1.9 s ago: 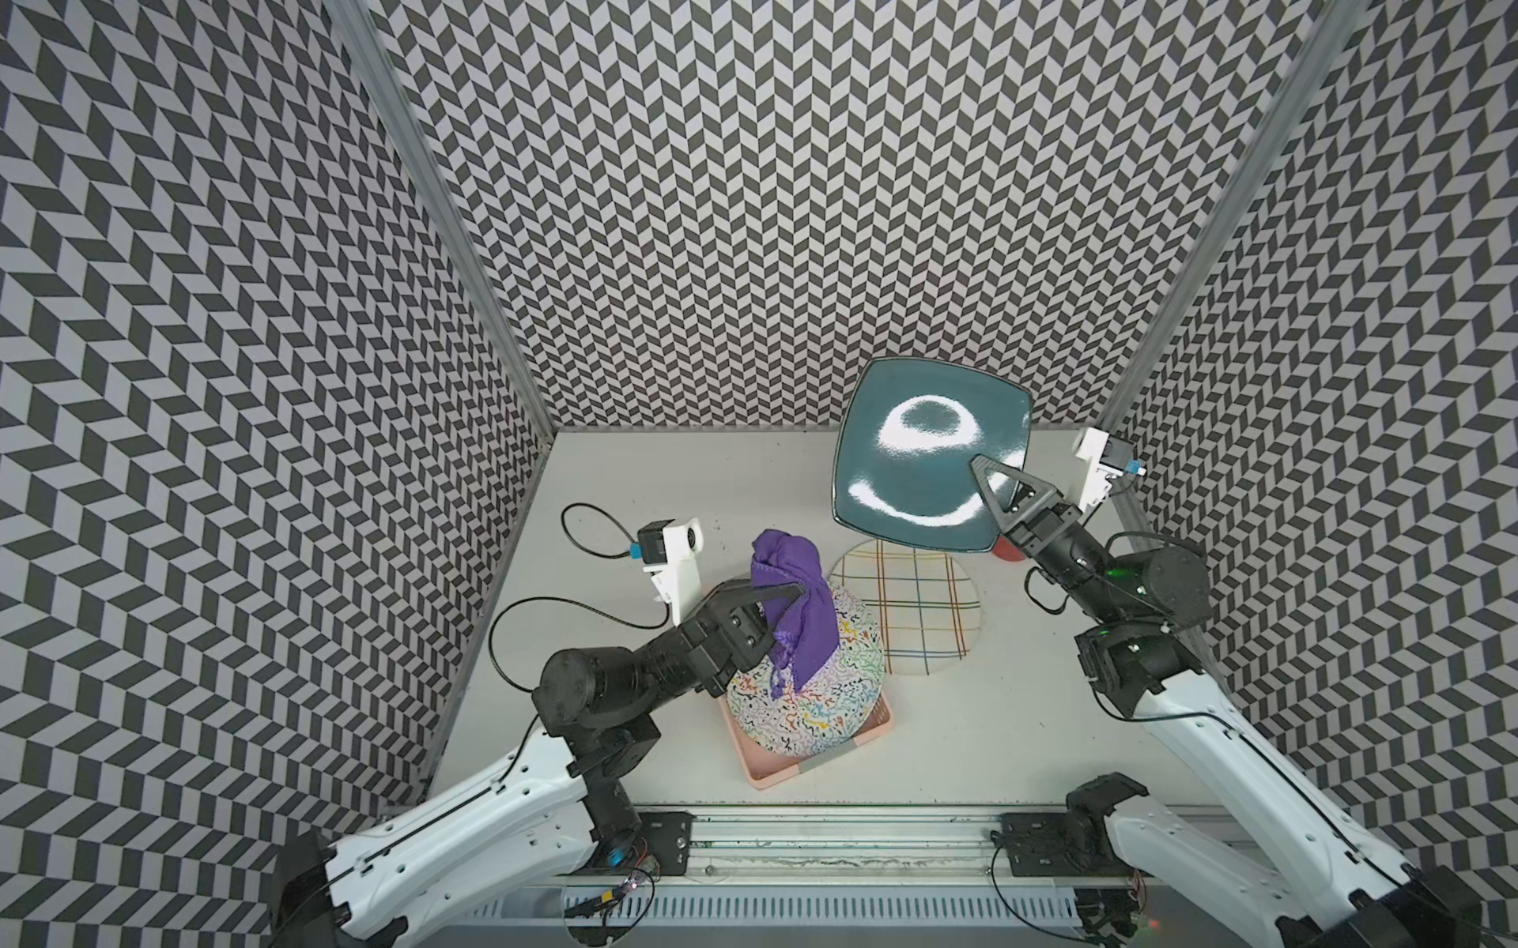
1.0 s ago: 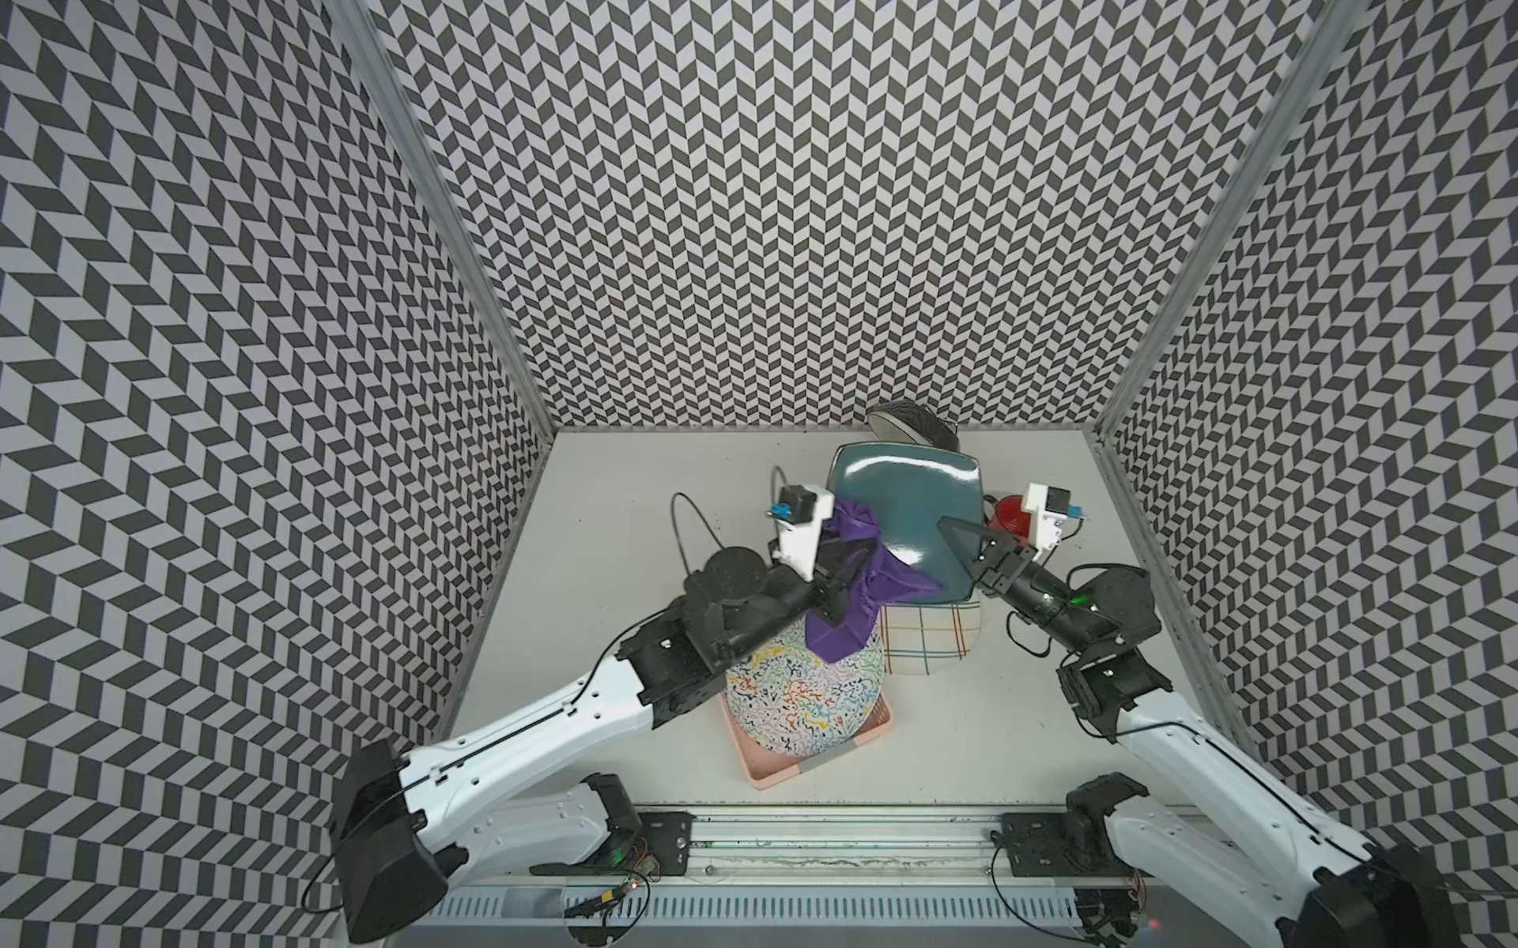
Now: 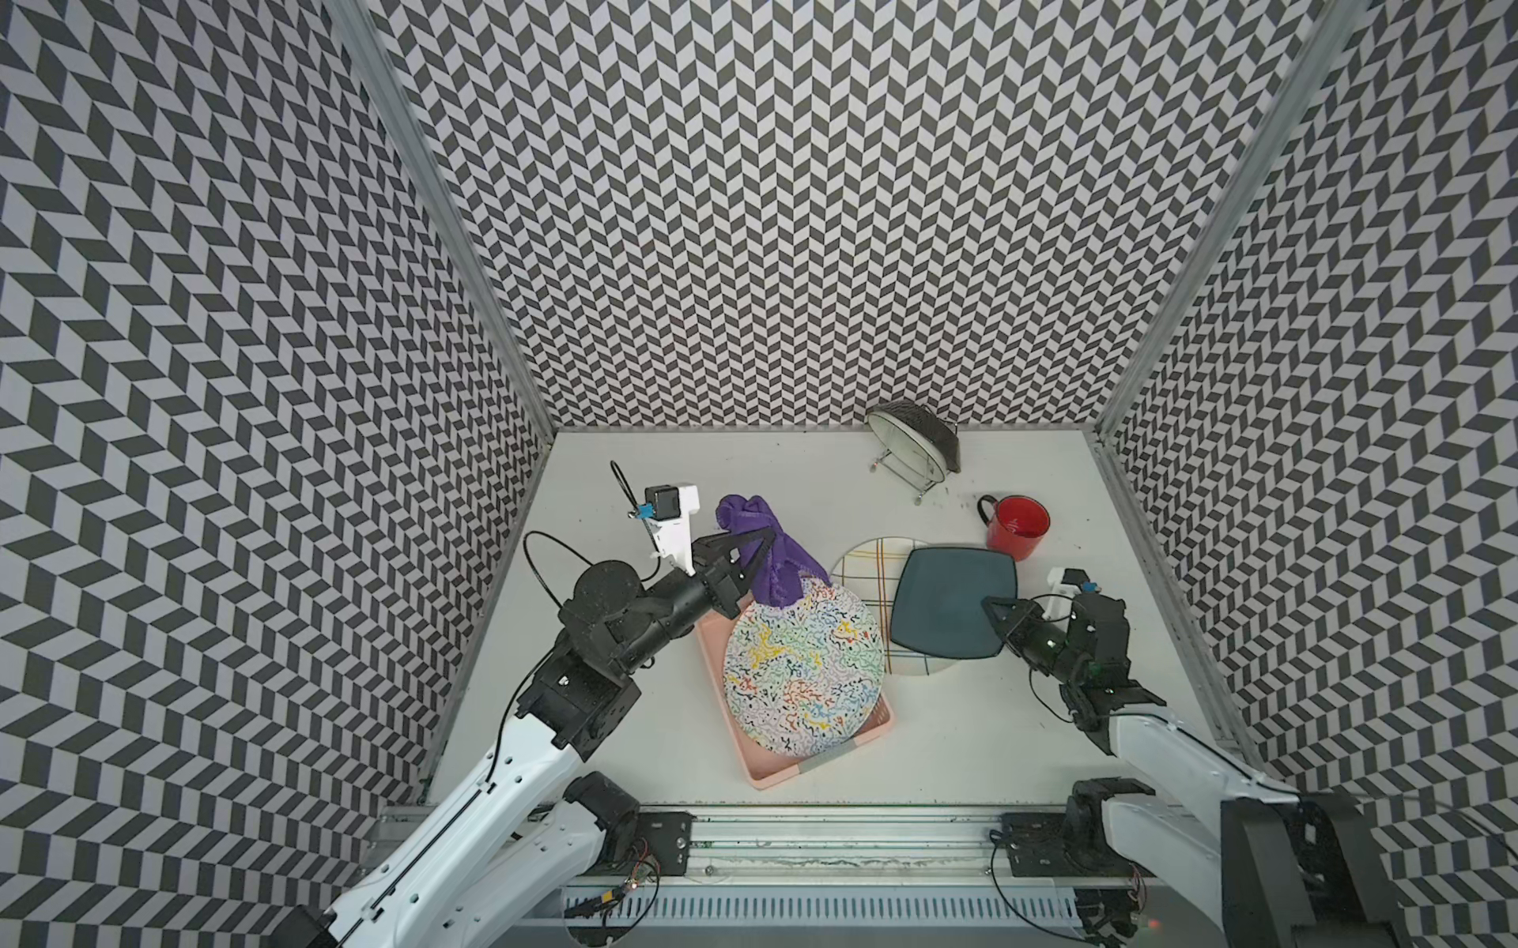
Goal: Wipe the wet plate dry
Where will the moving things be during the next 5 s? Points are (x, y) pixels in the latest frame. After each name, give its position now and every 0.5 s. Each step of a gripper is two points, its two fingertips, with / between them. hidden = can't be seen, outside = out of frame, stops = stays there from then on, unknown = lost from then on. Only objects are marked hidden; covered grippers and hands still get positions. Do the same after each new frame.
purple cloth: (768, 552) (768, 555) (738, 562) (702, 612) (680, 643) (678, 640) (742, 604) (798, 587) (824, 579) (854, 562) (861, 557)
multicolored speckled round plate: (804, 668) (804, 668) (804, 668) (804, 667) (797, 664) (790, 654) (804, 603) (831, 561) (836, 573) (821, 607) (830, 608)
robot's left gripper: (767, 530)/(770, 531) (767, 532)/(770, 533) (731, 539)/(735, 540) (665, 614)/(669, 612) (686, 649)/(690, 647) (691, 645)/(694, 642) (701, 543)/(705, 543) (803, 580)/(808, 582) (877, 599)/(881, 602) (866, 546)/(870, 549) (792, 546)/(795, 548)
robot's right gripper: (983, 600)/(988, 605) (954, 604)/(965, 614) (967, 596)/(1005, 613) (880, 624)/(908, 619) (849, 637)/(862, 632) (831, 639)/(835, 638) (841, 595)/(844, 595) (886, 565)/(887, 564) (893, 569)/(895, 569) (878, 602)/(879, 601) (900, 572)/(902, 572)

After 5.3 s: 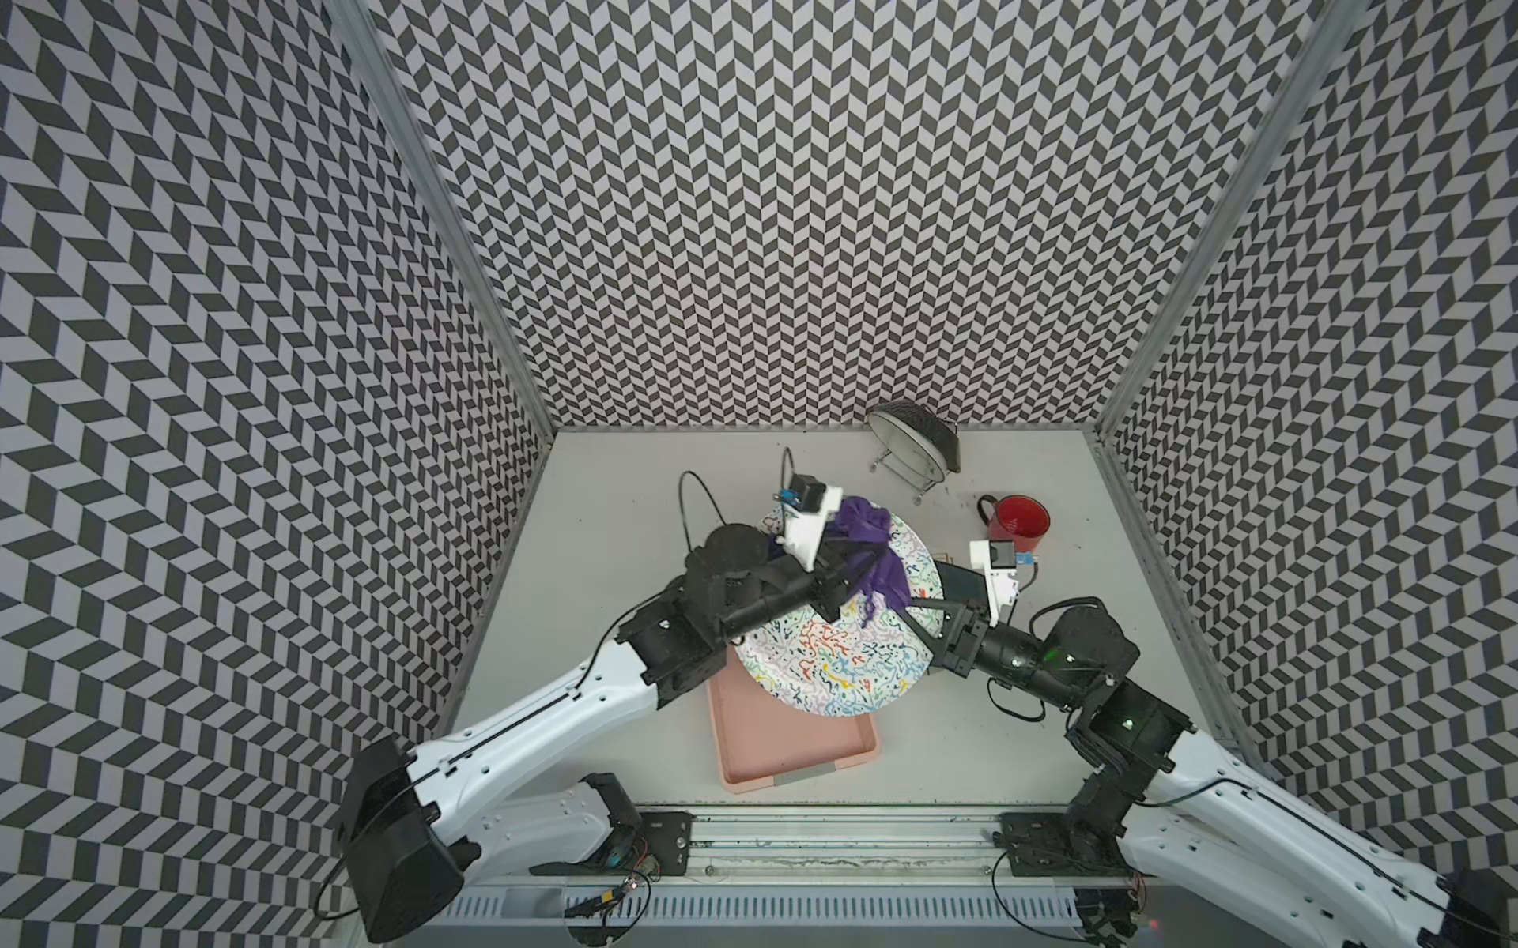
purple cloth: (866, 555) (856, 635) (747, 543) hidden (835, 592) (816, 605) (792, 621) (804, 548) (825, 501) (817, 552) (834, 552)
multicolored speckled round plate: (835, 609) (880, 545) (927, 529) (870, 579) (890, 510) (915, 467) (934, 438) (885, 474) (820, 572) (841, 519) (838, 534)
robot's left gripper: (873, 540)/(877, 543) (866, 624)/(869, 627) (756, 520)/(757, 522) (799, 524)/(795, 525) (840, 544)/(835, 544) (856, 498)/(850, 499) (788, 593)/(783, 595) (794, 503)/(798, 506) (789, 459)/(794, 460) (819, 556)/(824, 558) (800, 495)/(806, 497)
robot's right gripper: (893, 604)/(895, 602) (934, 550)/(935, 550) (998, 547)/(996, 544) (952, 563)/(947, 560) (972, 497)/(967, 494) (936, 563)/(931, 558) (1004, 466)/(1000, 464) (953, 490)/(952, 489) (865, 593)/(866, 590) (919, 515)/(920, 514) (885, 562)/(887, 560)

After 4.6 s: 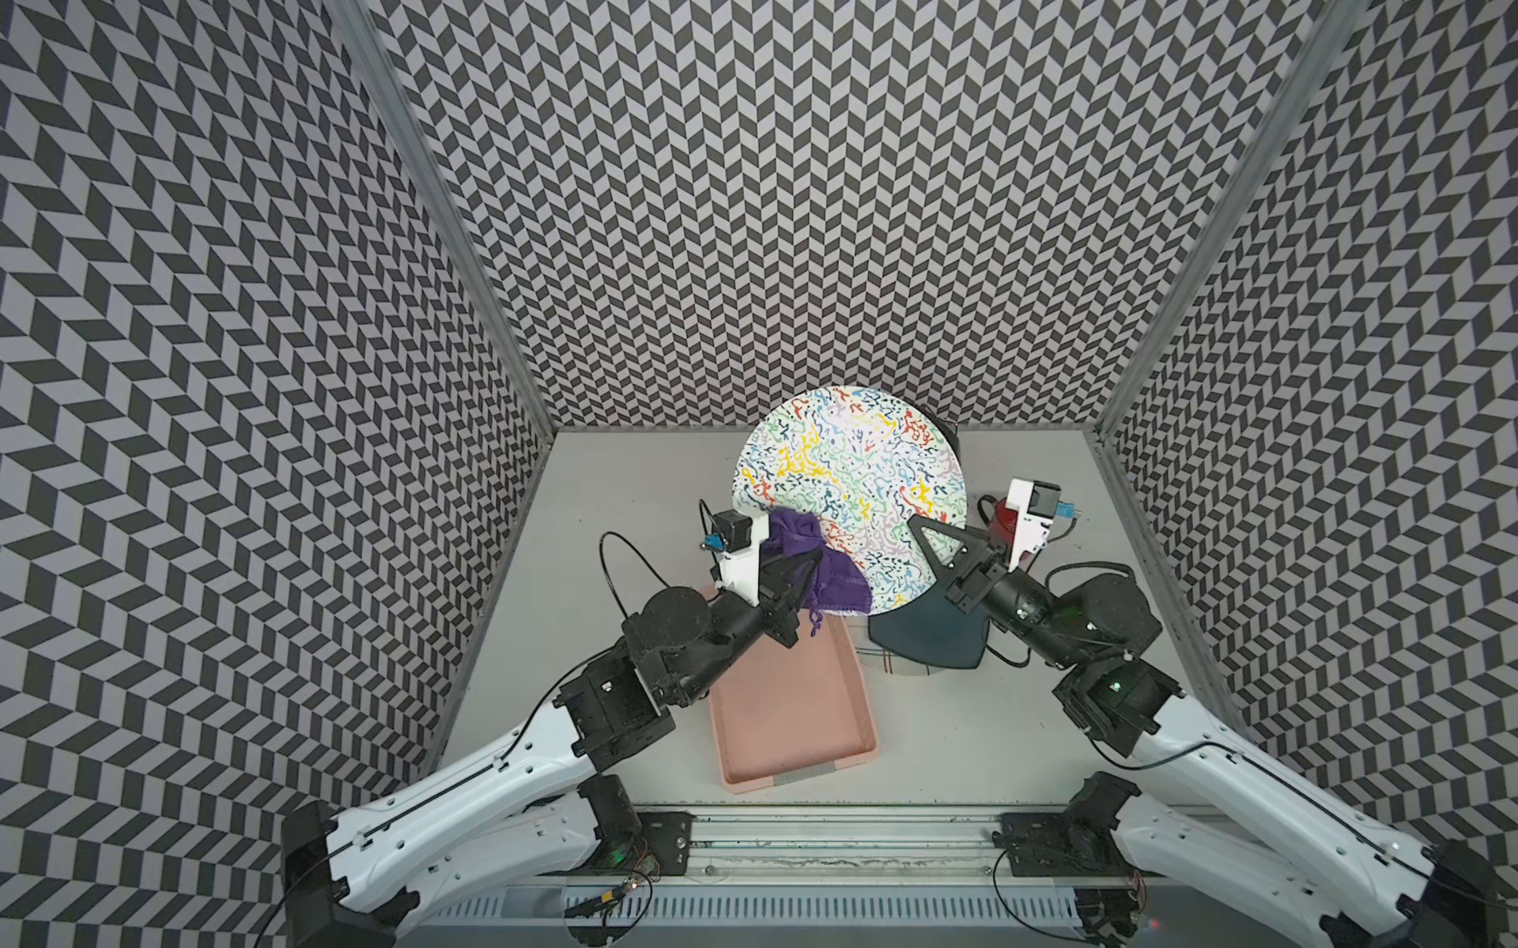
purple cloth: (813, 566) (839, 549) (821, 538) (740, 538) (785, 576) (821, 623) (804, 628) (834, 605) (779, 554) stops
multicolored speckled round plate: (849, 500) (836, 543) (854, 561) (918, 540) (868, 551) (857, 540) (874, 503) (884, 465) (859, 529) (863, 534) (875, 521)
robot's left gripper: (811, 546)/(816, 548) (774, 474)/(779, 475) (790, 526)/(794, 527) (741, 512)/(741, 514) (802, 567)/(798, 571) (764, 557)/(759, 561) (824, 604)/(821, 606) (834, 587)/(836, 590) (779, 494)/(784, 495) (859, 534)/(863, 536) (875, 527)/(879, 530)
robot's right gripper: (909, 521)/(911, 520) (876, 581)/(878, 579) (930, 533)/(930, 533) (987, 552)/(982, 548) (908, 566)/(903, 562) (944, 565)/(939, 561) (945, 511)/(940, 506) (963, 478)/(962, 476) (918, 543)/(919, 540) (897, 548)/(899, 546) (883, 573)/(885, 572)

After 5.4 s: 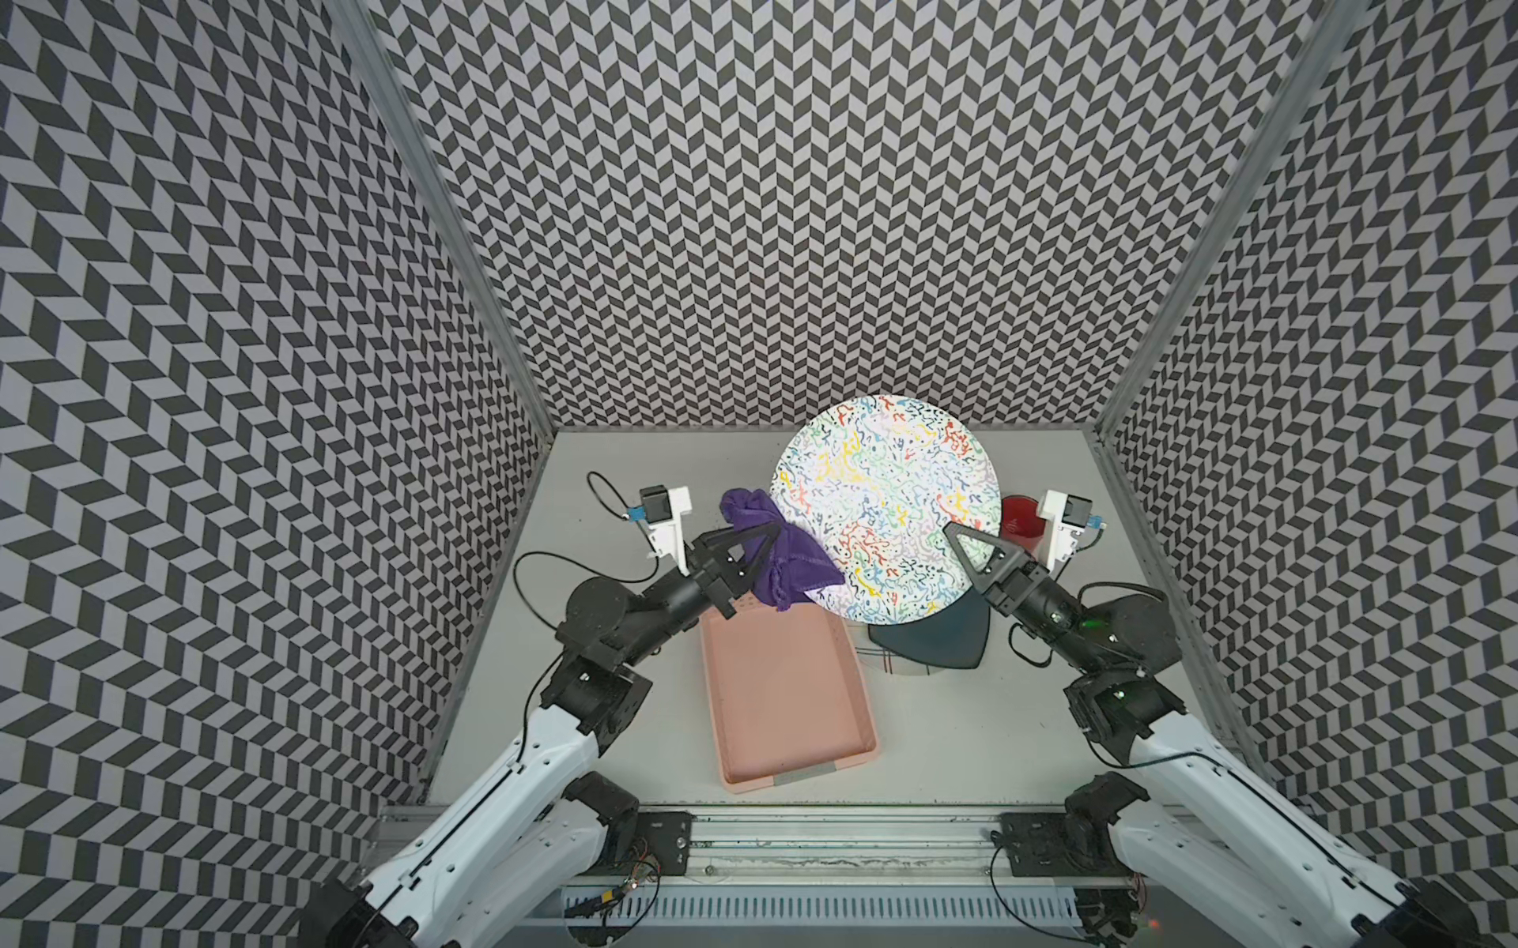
purple cloth: (780, 552) (756, 546) (738, 540) (870, 630) hidden (768, 547) (759, 552) (764, 555) (733, 517) (727, 525) (721, 533)
multicolored speckled round plate: (885, 510) (896, 529) (906, 557) (868, 531) (828, 566) (975, 483) (970, 592) (937, 597) (937, 609) stops
robot's left gripper: (773, 522)/(775, 524) (752, 532)/(748, 535) (750, 518)/(747, 520) (863, 564)/(859, 566) (859, 567)/(855, 570) (774, 522)/(777, 525) (761, 528)/(766, 530) (767, 529)/(771, 530) (737, 491)/(742, 491) (701, 473)/(743, 469) (658, 494)/(723, 487)
robot's right gripper: (946, 527)/(946, 527) (940, 530)/(936, 529) (980, 556)/(975, 552) (951, 530)/(947, 526) (917, 555)/(912, 550) (1030, 517)/(1029, 517) (1009, 611)/(1011, 614) (978, 614)/(980, 617) (978, 619)/(998, 643) (1010, 606)/(1041, 632) (1020, 580)/(1069, 605)

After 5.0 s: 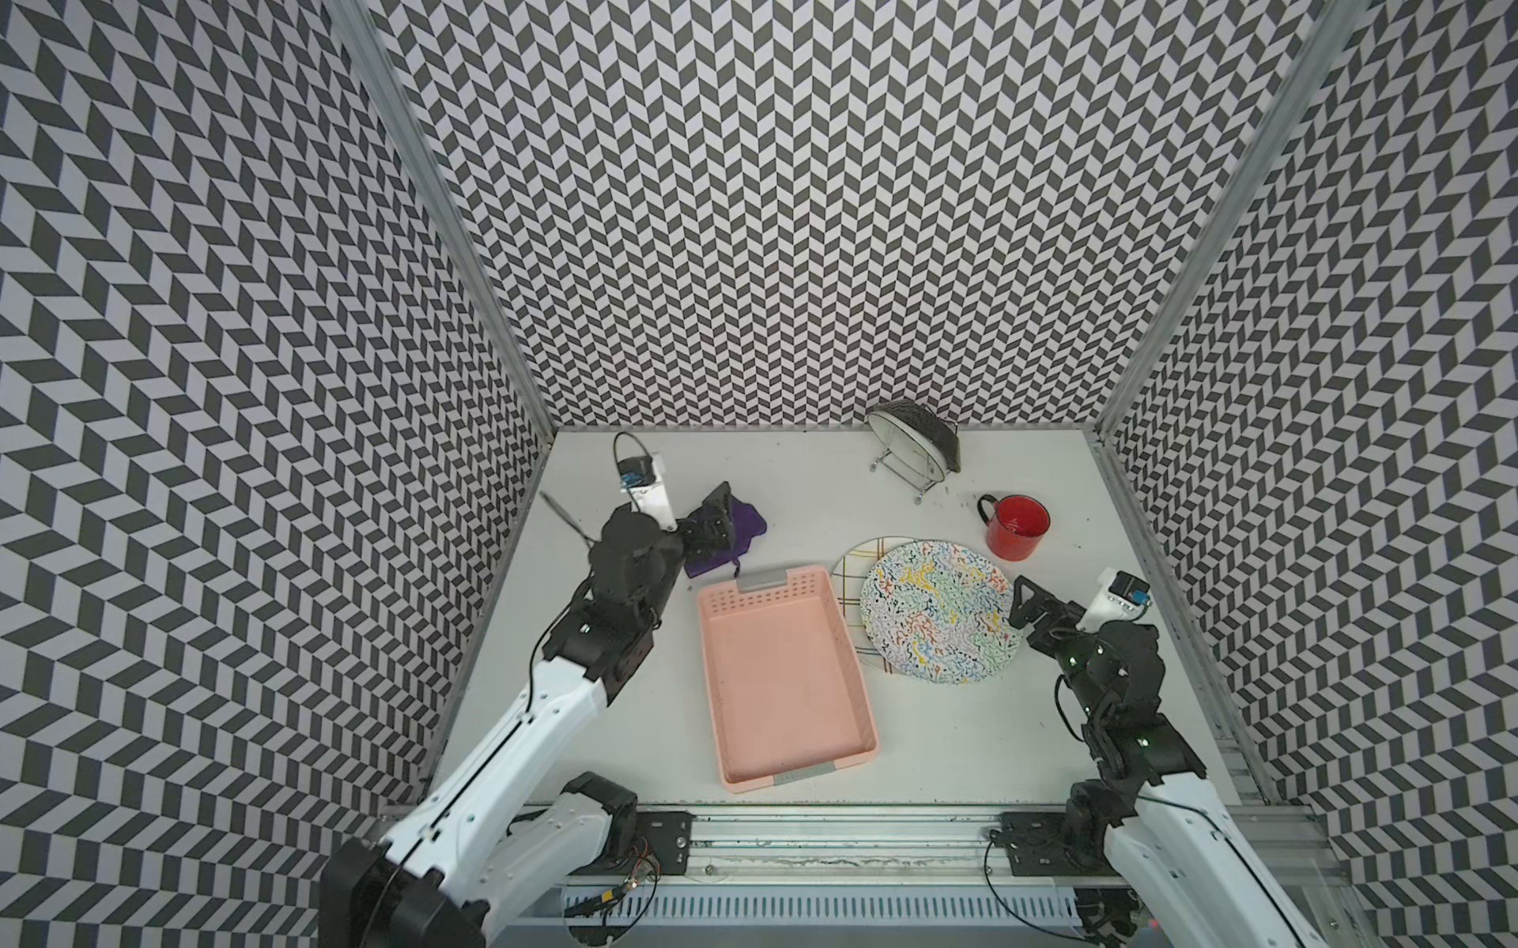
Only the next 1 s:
robot's left gripper: (658, 494)/(724, 487) (579, 582)/(643, 567) (586, 553)/(647, 542)
robot's right gripper: (1020, 580)/(1069, 605) (1037, 558)/(1097, 581) (1027, 543)/(1090, 557)

